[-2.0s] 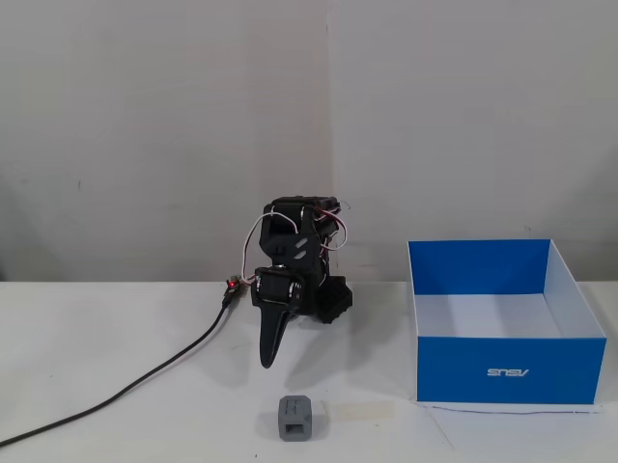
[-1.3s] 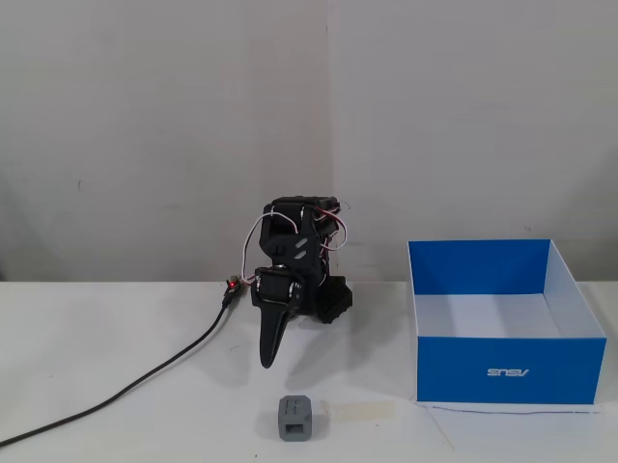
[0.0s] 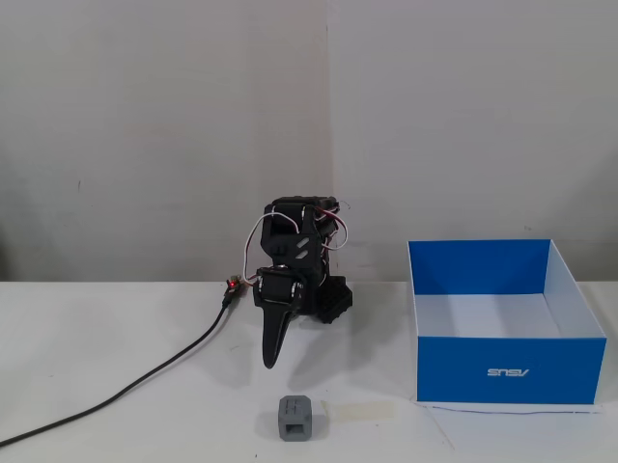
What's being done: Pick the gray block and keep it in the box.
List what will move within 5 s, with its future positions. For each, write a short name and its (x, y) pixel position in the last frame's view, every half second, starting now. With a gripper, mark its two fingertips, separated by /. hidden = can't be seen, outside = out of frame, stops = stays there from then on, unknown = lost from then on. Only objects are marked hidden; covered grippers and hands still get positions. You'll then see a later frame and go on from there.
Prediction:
gray block: (295, 418) (295, 418) (295, 418) (295, 418) (295, 418) (295, 418) (295, 418) (293, 418) (291, 418) (299, 409) (346, 364)
gripper: (275, 369)/(275, 369) (269, 367)/(269, 367) (280, 346)/(280, 346) (288, 339)/(288, 339) (290, 357)/(289, 359) (300, 377)/(292, 402) (304, 394)/(297, 423) (305, 403)/(299, 434) (305, 407)/(300, 434) (300, 414)/(296, 427) (314, 391)/(313, 399)

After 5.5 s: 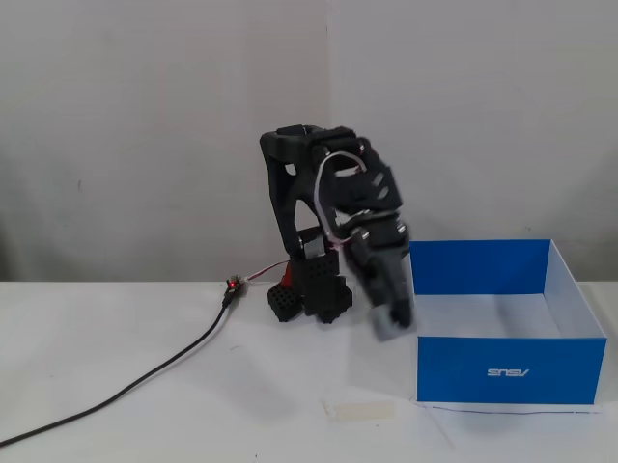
gray block: (392, 319) (475, 262) (486, 278) (497, 293) (506, 305) stops
gripper: (396, 333)/(405, 332) (473, 274)/(488, 267) (496, 261)/(512, 252) (479, 273)/(492, 267) (392, 300)/(392, 299) (280, 331)/(280, 331) (264, 346)/(264, 346) (278, 367)/(278, 367) (283, 371)/(283, 371) stops

